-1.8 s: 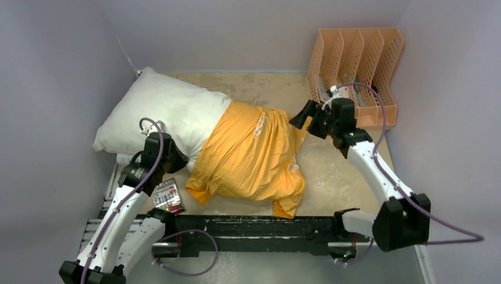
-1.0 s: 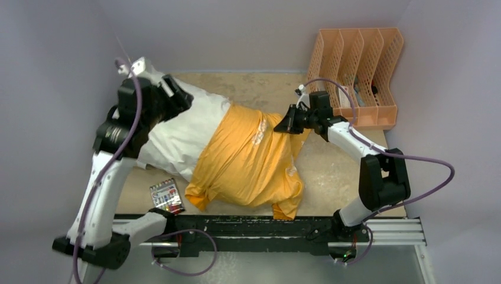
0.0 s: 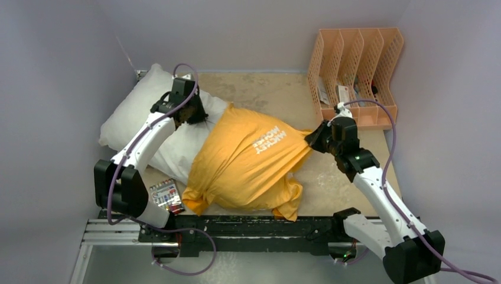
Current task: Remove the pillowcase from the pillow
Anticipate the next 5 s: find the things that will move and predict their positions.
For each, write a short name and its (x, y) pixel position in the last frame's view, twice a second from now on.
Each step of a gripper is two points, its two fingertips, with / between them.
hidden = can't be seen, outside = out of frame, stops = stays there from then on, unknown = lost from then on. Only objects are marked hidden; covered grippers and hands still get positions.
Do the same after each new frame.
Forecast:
white pillow: (192, 140) (198, 141) (204, 142) (228, 145) (232, 145) stops
orange pillowcase: (247, 162) (253, 163) (259, 164) (284, 164) (287, 165) (287, 167) stops
robot's left gripper: (205, 117)/(205, 117) (206, 118)/(207, 118) (208, 118)/(209, 118) (205, 115)/(214, 111) (235, 104)/(255, 102) (242, 117)/(242, 117) (220, 115)/(221, 114) (194, 112)/(195, 111) (193, 111)/(204, 106) (237, 105)/(255, 112) (255, 124)/(257, 126)
robot's right gripper: (307, 137)/(307, 137) (274, 113)/(288, 112) (279, 130)/(279, 130) (312, 128)/(312, 128) (314, 127)/(314, 127) (312, 132)/(312, 132) (320, 134)/(320, 134) (322, 133)/(322, 133) (314, 125)/(314, 125) stops

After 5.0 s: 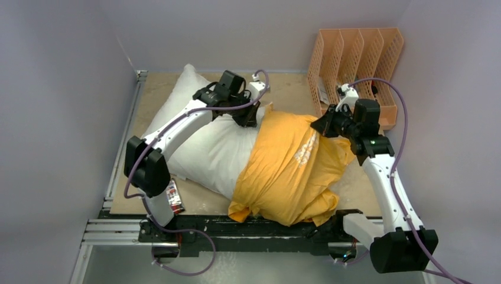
white pillow: (233, 147) (230, 147) (210, 143) (209, 143) (208, 143) (207, 143) (204, 144) (202, 144) (205, 148) stops
orange pillowcase: (290, 168) (287, 168) (279, 159) (279, 160) (279, 161) (279, 161) (277, 159) (276, 161) (285, 163) (295, 165) (295, 164)
robot's left gripper: (256, 125)/(257, 126) (247, 118)/(248, 119) (228, 116)/(229, 116) (230, 117)/(230, 117) (228, 117)/(229, 117) (226, 119)/(226, 120) (220, 119)/(221, 119) (220, 120)/(221, 120) (224, 124)/(225, 124) (231, 118)/(247, 123) (245, 156)/(250, 159)
robot's right gripper: (312, 123)/(312, 123) (321, 126)/(321, 126) (310, 122)/(325, 125) (295, 114)/(310, 118) (298, 128)/(298, 128) (339, 128)/(339, 128) (327, 112)/(338, 119) (256, 143)/(268, 144) (308, 139)/(308, 139) (297, 139)/(297, 139) (298, 139)/(298, 139)

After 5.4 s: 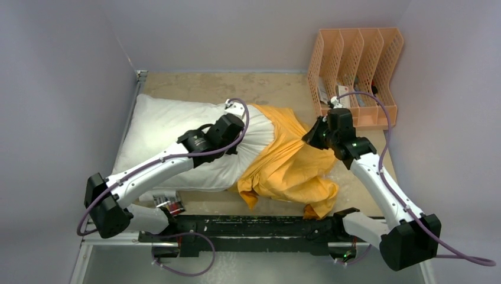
white pillow: (204, 146) (197, 143) (193, 140) (188, 138) (186, 138) (186, 139) (187, 141) stops
orange pillowcase: (292, 162) (283, 156) (279, 149) (272, 143) (272, 138) (277, 137) (282, 139) (282, 143) (283, 146) (287, 146) (290, 147)
robot's left gripper: (230, 142)/(231, 142) (224, 140)/(224, 140) (225, 135)/(226, 136) (213, 128)/(213, 128) (213, 127)/(214, 127) (210, 130)/(211, 130) (210, 133)/(211, 133) (214, 137)/(215, 138) (214, 138)/(215, 138) (219, 141)/(220, 141) (220, 136)/(235, 142)
robot's right gripper: (304, 138)/(304, 138) (268, 149)/(280, 147) (261, 185)/(274, 171) (277, 169)/(277, 169) (311, 147)/(311, 147) (326, 139)/(326, 139) (340, 131)/(340, 131) (279, 120)/(293, 120) (259, 145)/(259, 145) (282, 148)/(282, 148) (269, 161)/(275, 160)

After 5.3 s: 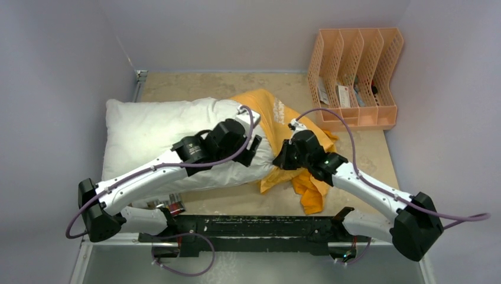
white pillow: (189, 144) (189, 143) (188, 141) (182, 143) (181, 143) (181, 143) (181, 144) (182, 147) (184, 149) (179, 150) (170, 144)
orange pillowcase: (291, 147) (294, 150) (297, 153) (297, 156) (298, 157) (298, 157) (299, 158) (301, 161) (303, 162) (298, 161) (291, 158)
robot's left gripper: (238, 142)/(254, 153) (253, 166)/(255, 168) (238, 146)/(238, 147) (235, 166)/(235, 166) (233, 170)/(233, 170) (229, 169)/(230, 169) (226, 166)/(227, 166) (221, 148)/(239, 153) (249, 133)/(266, 139) (239, 136)/(240, 136) (213, 125)/(214, 126)
robot's right gripper: (273, 162)/(273, 162) (281, 160)/(281, 160) (290, 153)/(290, 153) (291, 141)/(305, 144) (267, 129)/(278, 128) (258, 128)/(272, 126) (281, 128)/(281, 128) (291, 122)/(291, 122) (289, 126)/(289, 126) (303, 127)/(303, 127) (296, 138)/(296, 138)

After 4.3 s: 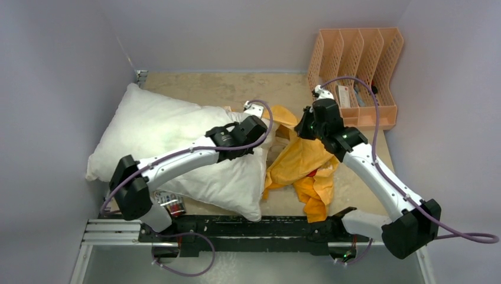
white pillow: (182, 150) (172, 149) (165, 134) (165, 132) (165, 132) (167, 134) (175, 136) (185, 136) (186, 137) stops
orange pillowcase: (302, 162) (291, 158) (290, 160) (290, 159) (292, 157) (322, 151) (335, 162) (334, 165) (334, 167) stops
robot's left gripper: (245, 142)/(245, 142) (216, 128)/(217, 128) (201, 104)/(202, 104) (199, 99)/(200, 98) (201, 99)/(201, 99) (209, 103)/(209, 103) (237, 110)/(238, 110) (259, 111)/(263, 112) (232, 89)/(251, 92) (142, 118)/(167, 109) (154, 132)/(174, 122)
robot's right gripper: (296, 128)/(296, 128) (314, 135)/(314, 135) (257, 163)/(259, 162) (251, 178)/(266, 170) (277, 166)/(277, 166) (348, 108)/(348, 108) (362, 115)/(362, 115) (331, 158)/(335, 160) (336, 125)/(348, 131) (282, 139)/(300, 142) (258, 139)/(259, 139)

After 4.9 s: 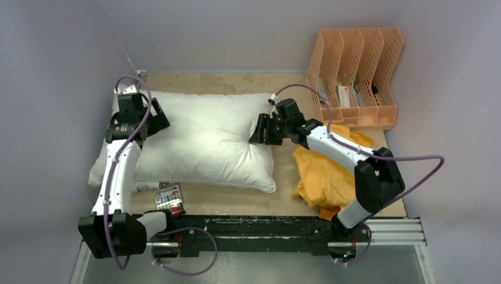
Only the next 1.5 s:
white pillow: (186, 141) (193, 138) (200, 134) (207, 130)
robot's left gripper: (146, 132)/(167, 122) (173, 121)/(190, 114) (126, 103)/(148, 88) (112, 120)/(135, 104)
robot's right gripper: (251, 141)/(260, 142) (278, 126)/(282, 127) (300, 93)/(323, 91) (318, 97)/(344, 96)

